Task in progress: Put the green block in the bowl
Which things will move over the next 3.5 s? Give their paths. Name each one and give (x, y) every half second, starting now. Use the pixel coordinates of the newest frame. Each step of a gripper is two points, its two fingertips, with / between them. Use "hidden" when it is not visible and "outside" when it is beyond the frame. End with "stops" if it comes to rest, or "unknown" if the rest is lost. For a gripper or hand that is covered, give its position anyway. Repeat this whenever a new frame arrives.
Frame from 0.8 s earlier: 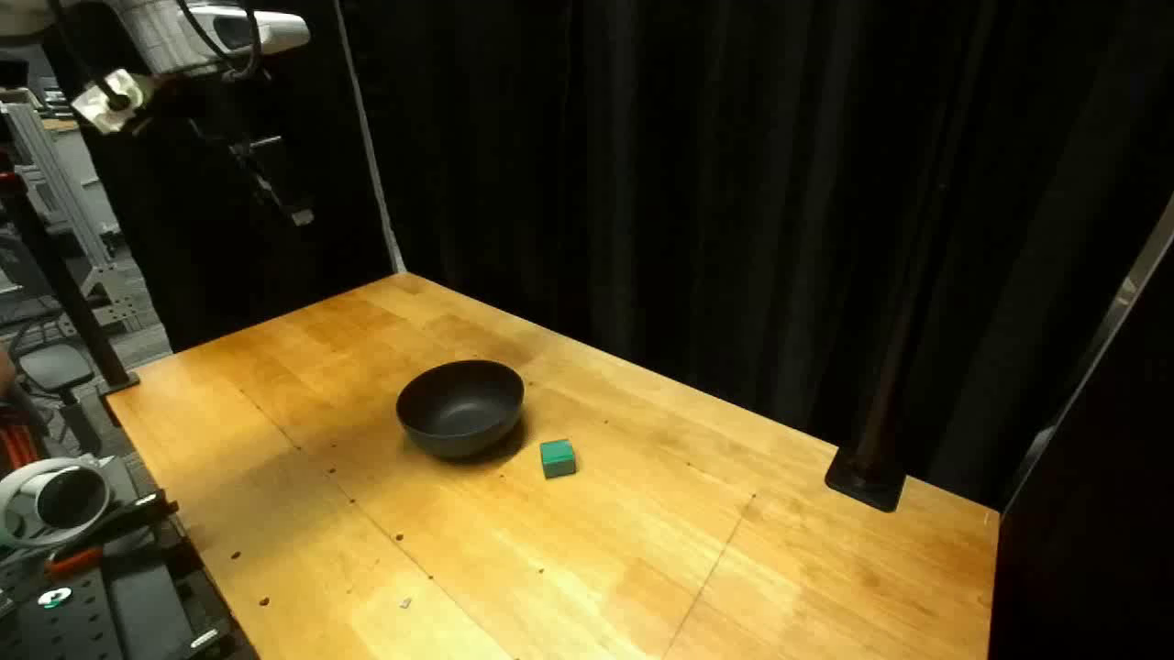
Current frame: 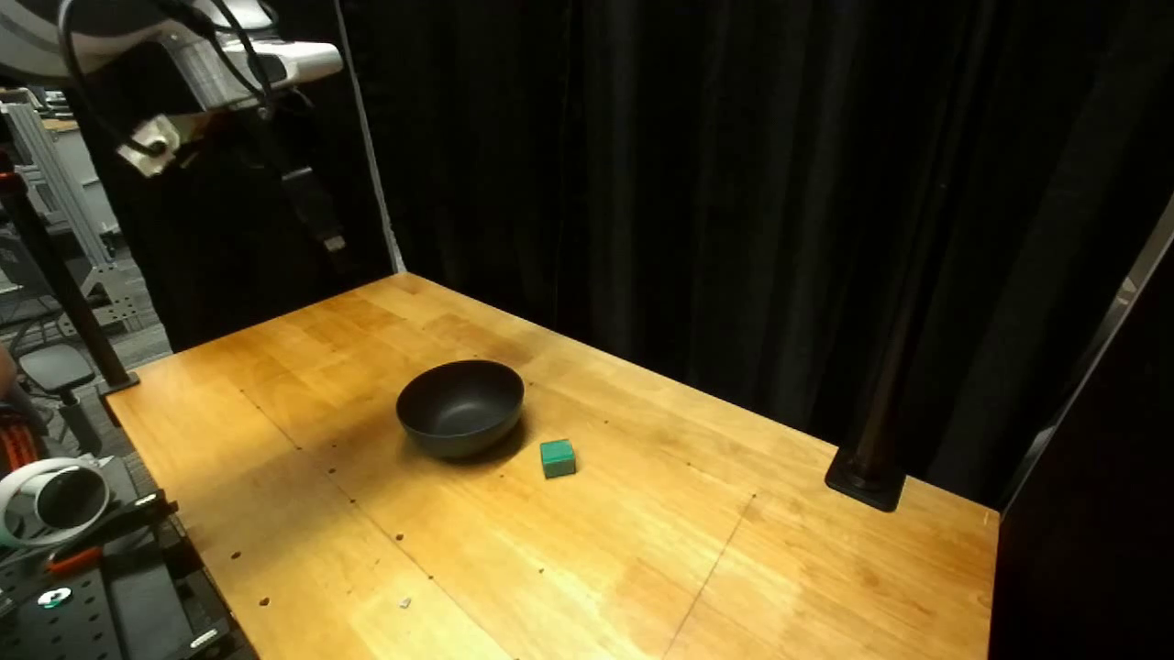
green block: (558, 458) (558, 458) (558, 458) (558, 458) (558, 458) (561, 450) (509, 435) (453, 419)
gripper: (354, 268)/(345, 252) (485, 351)/(490, 323) (546, 417)/(560, 384) (563, 457)/(582, 421) (560, 476)/(579, 444) (574, 470)/(585, 452) (581, 403)/(594, 386) (479, 390)/(502, 367)

